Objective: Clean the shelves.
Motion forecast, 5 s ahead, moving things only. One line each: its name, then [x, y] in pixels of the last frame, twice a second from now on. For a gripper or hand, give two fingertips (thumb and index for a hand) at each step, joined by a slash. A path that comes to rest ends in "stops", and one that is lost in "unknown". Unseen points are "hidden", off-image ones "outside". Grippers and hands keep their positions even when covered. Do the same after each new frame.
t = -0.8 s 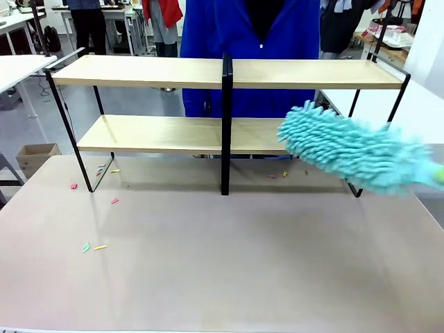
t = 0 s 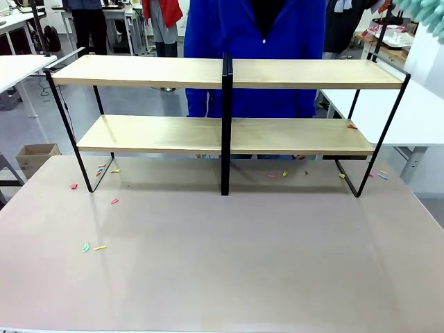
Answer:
turquoise chenille duster with handle: [429, 12] [397, 63] [365, 126] [356, 146] [369, 141] [381, 135] [376, 136] [387, 123] hidden hidden hidden
teal chenille duster: [207, 154] [212, 152] [222, 135] [231, 128] [235, 140] [240, 148] [256, 150] [278, 150] [301, 149] [320, 148] [321, 143]
red scrap: [352, 126] [352, 126] [352, 126] [352, 126] hidden [352, 182] stops
yellow scrap: [341, 176] [341, 176] [341, 176] [341, 176] [341, 176] [341, 176] [341, 176] [341, 176] [341, 176] hidden [352, 178]
tiny reddish-brown scrap: [307, 173] [307, 173] [307, 173] [307, 173] [307, 173] [307, 173] [307, 173] hidden hidden hidden [354, 167]
hand on the left: [204, 155]/[200, 157] outside outside [225, 95]/[220, 98] [239, 108]/[232, 110] [250, 117]/[242, 119] [262, 118]/[255, 120] [276, 117]/[270, 120] [292, 117]/[287, 121] [305, 116]/[301, 121] [306, 112]/[302, 118]
hand on the right: [295, 156]/[299, 159] outside outside outside [308, 123]/[311, 130] [308, 123]/[311, 130] [308, 123]/[311, 130] [308, 123]/[311, 130] [308, 122]/[311, 129] [308, 122]/[311, 129] outside
robot's right gripper: outside outside [415, 179]/[413, 177] [383, 159]/[379, 158] [391, 155]/[387, 153] [405, 153]/[400, 152] [404, 156]/[398, 155] outside outside outside outside

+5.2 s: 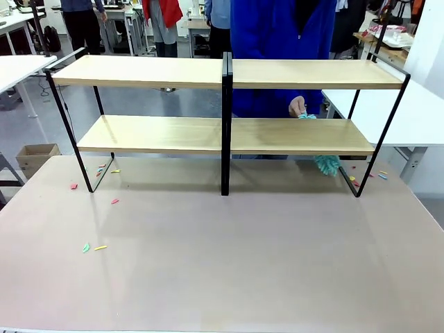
turquoise chenille duster with handle: hidden hidden hidden [401, 118] [380, 214] [369, 238] [362, 239] [356, 251] [350, 264] stops
teal chenille duster: [318, 139] [302, 139] [265, 143] [229, 150] [213, 152] [214, 153] [218, 153] [227, 153] [230, 153] stops
hand on the left: [304, 110]/[300, 116] [281, 110]/[277, 117] outside outside [202, 155]/[198, 157] outside outside outside outside outside outside
hand on the right: outside [309, 122]/[312, 129] [309, 123]/[312, 130] [296, 149]/[300, 153] [297, 156]/[301, 159] [299, 156]/[303, 159] [300, 156]/[304, 159] [307, 157]/[311, 159] stops
robot's left gripper: outside outside outside [53, 127]/[59, 115] [113, 184]/[115, 175] [132, 224]/[129, 218] [136, 220]/[131, 218] [136, 199]/[129, 207] [140, 207]/[133, 212] [138, 203]/[131, 209] [85, 136]/[87, 152]
robot's right gripper: outside outside outside outside outside outside outside [440, 267]/[441, 263] [440, 208]/[439, 200] outside outside

